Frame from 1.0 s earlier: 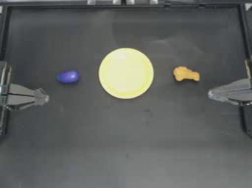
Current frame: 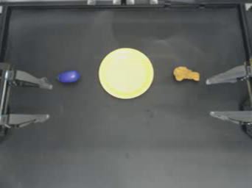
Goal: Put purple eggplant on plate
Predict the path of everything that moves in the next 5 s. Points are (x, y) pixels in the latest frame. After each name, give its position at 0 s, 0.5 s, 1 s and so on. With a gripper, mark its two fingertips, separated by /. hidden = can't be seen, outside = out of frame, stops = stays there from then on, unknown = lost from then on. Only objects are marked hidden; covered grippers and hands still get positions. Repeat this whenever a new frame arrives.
purple eggplant: (68, 77) (68, 77) (68, 77) (68, 77) (68, 77) (68, 77) (68, 77) (69, 77) (69, 76) (78, 70) (97, 63)
left gripper: (52, 87)/(49, 117) (45, 68)/(49, 94) (42, 56)/(49, 81) (51, 58)/(57, 82) (60, 60)/(65, 83) (66, 63)/(70, 85) (69, 65)/(73, 86) (71, 66)/(74, 86) (72, 69)/(75, 82) (79, 64)/(82, 77) (98, 57)/(100, 70)
right gripper: (206, 82)/(210, 113) (205, 82)/(209, 114) (205, 78)/(209, 110) (205, 78)/(208, 108) (205, 77)/(208, 107) (204, 77)/(207, 107) (204, 77)/(207, 108) (206, 77)/(208, 108) (209, 77)/(212, 107) (209, 77)/(211, 107) (207, 78)/(210, 108)

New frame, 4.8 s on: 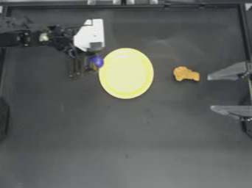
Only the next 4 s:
purple eggplant: (93, 62) (104, 65) (116, 68) (123, 72) (122, 77) stops
left gripper: (94, 57)/(96, 69) (106, 59)/(107, 72) (117, 62)/(119, 74) (125, 66)/(126, 78) (126, 67)/(126, 84) (131, 60)/(130, 80) (118, 58)/(119, 81) (106, 57)/(108, 82) (94, 55)/(97, 83)

